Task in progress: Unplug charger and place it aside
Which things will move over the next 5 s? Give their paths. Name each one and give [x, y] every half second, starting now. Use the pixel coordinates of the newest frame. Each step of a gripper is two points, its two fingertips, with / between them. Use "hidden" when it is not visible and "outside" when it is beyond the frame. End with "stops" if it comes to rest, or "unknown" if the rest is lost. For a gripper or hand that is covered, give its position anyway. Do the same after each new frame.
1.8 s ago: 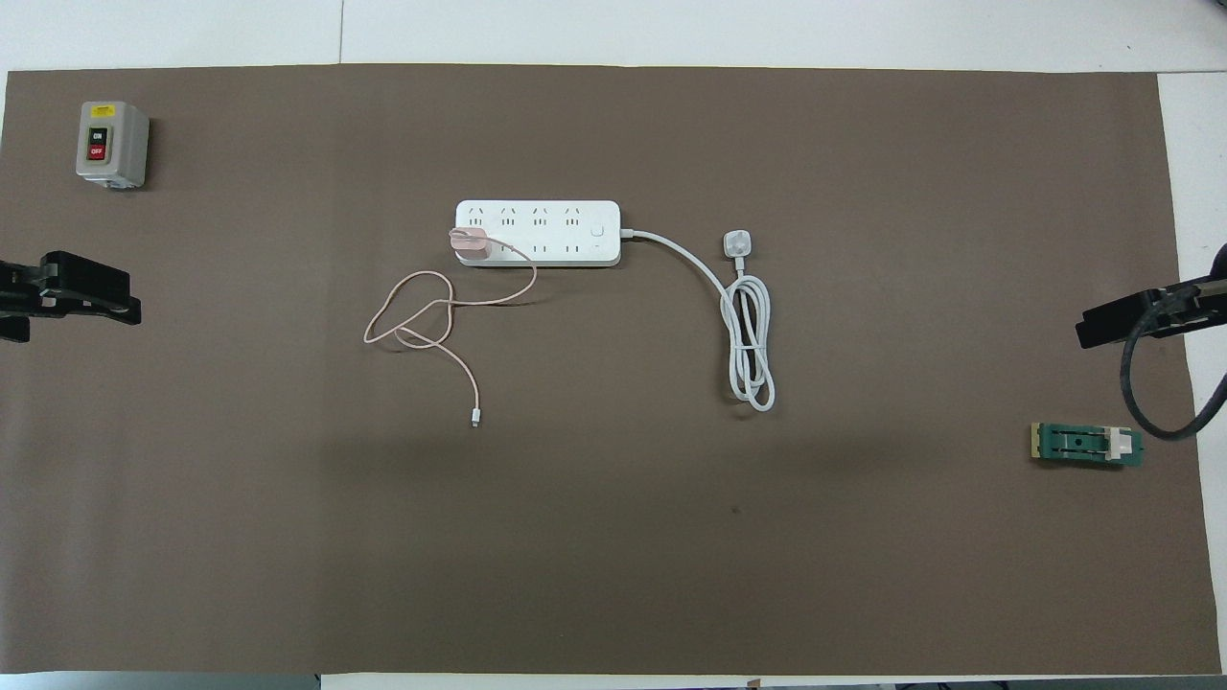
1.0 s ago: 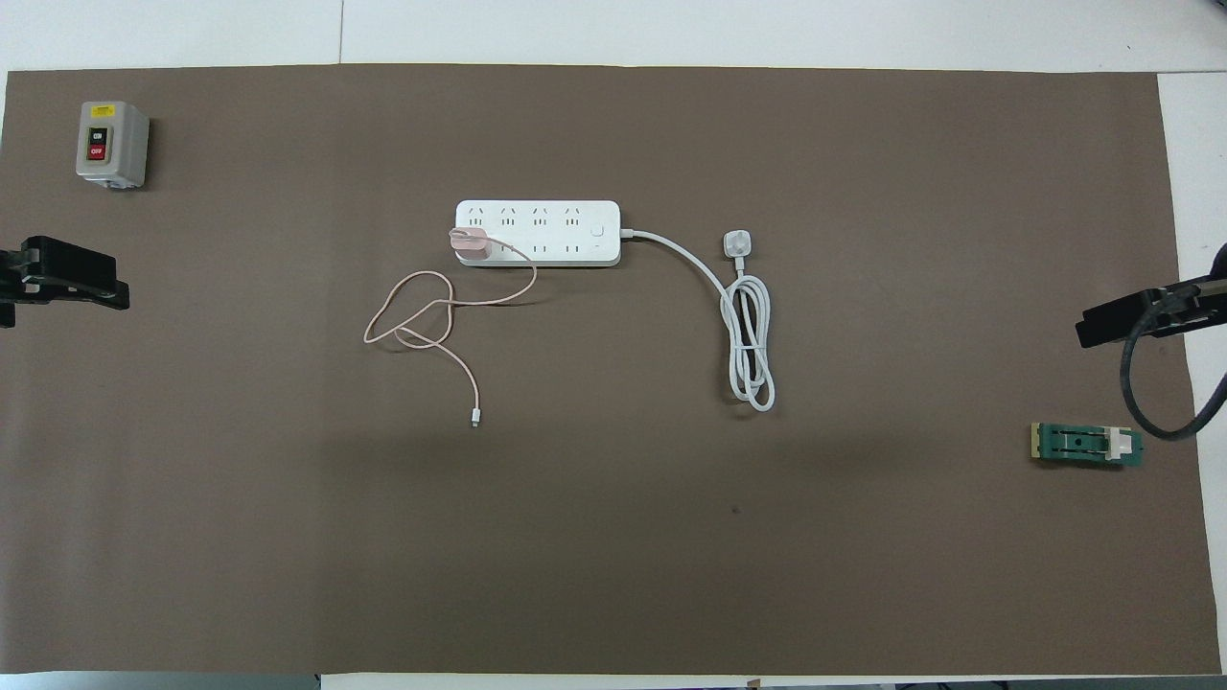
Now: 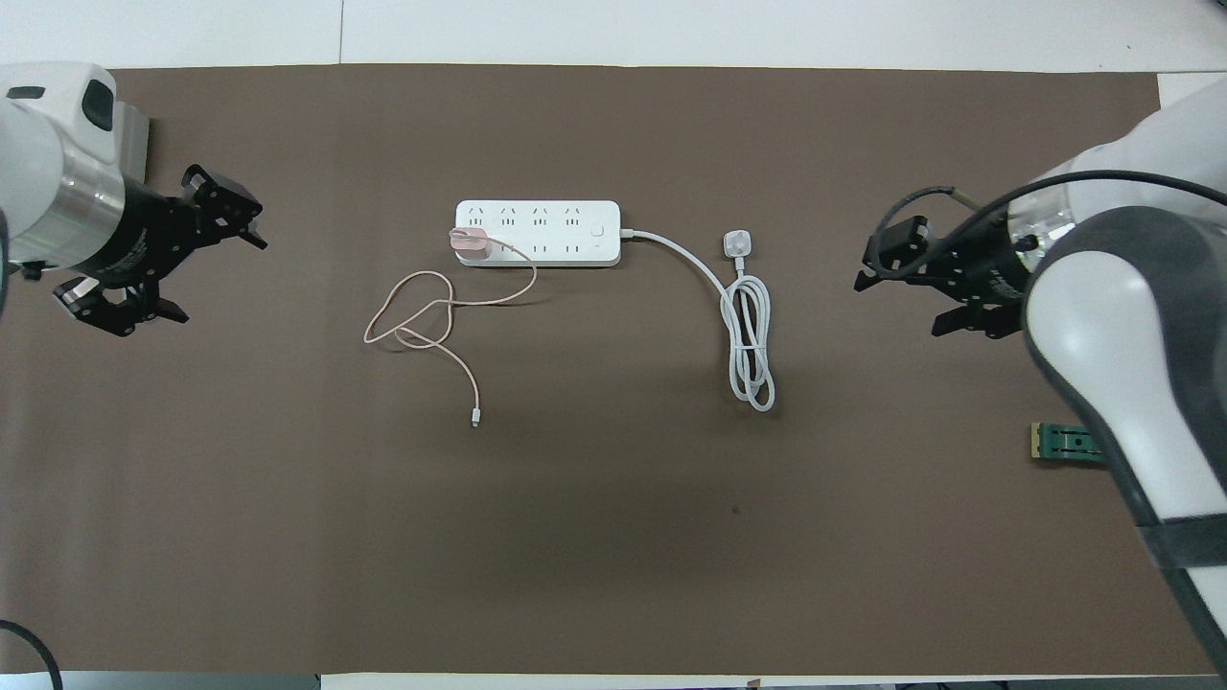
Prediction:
robot's left gripper: [254, 239]/[182, 308] [360, 212]/[332, 290] [413, 203]/[407, 276] [442, 214]/[439, 283] [465, 207]/[461, 274] [471, 203]/[467, 268] [464, 204]/[460, 269] [466, 205]/[462, 269] [466, 209]/[462, 265] [466, 230]/[464, 252] [462, 224]/[461, 247]
robot's right gripper: [928, 323]/[857, 282] [741, 305]/[703, 233] [622, 270]/[609, 198] [590, 252]/[583, 186] [582, 260]/[571, 196] [583, 265]/[570, 202] stops

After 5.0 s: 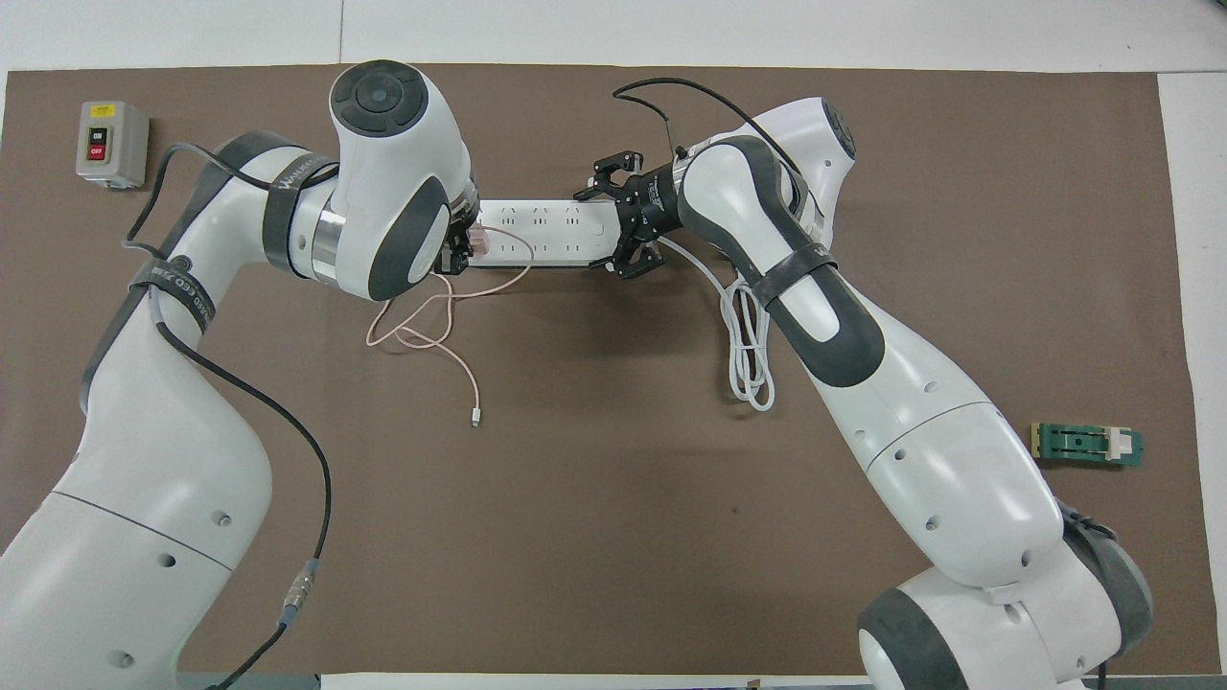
pink charger with cable: [464, 238] [430, 227] [362, 277] [335, 352] [303, 410] [257, 418] [240, 422] stops
robot's left gripper: [464, 226]/[462, 248] [421, 209]/[413, 234] [373, 265]/[350, 282] [321, 349]/[293, 357] [320, 400]/[294, 406] [239, 410]/[183, 423] [158, 367]/[73, 388] [41, 324]/outside [107, 295]/outside [170, 316]/[64, 329] [159, 325]/[52, 326]
robot's right gripper: [592, 262]/[578, 202] [592, 262]/[578, 202] [593, 264]/[579, 201] [606, 250]/[591, 185] [655, 232]/[636, 160] [776, 261]/[734, 185] [950, 277]/[875, 227] [1136, 248]/[1040, 253] [1223, 319]/[1116, 332] outside/[1133, 328] outside/[1132, 328]

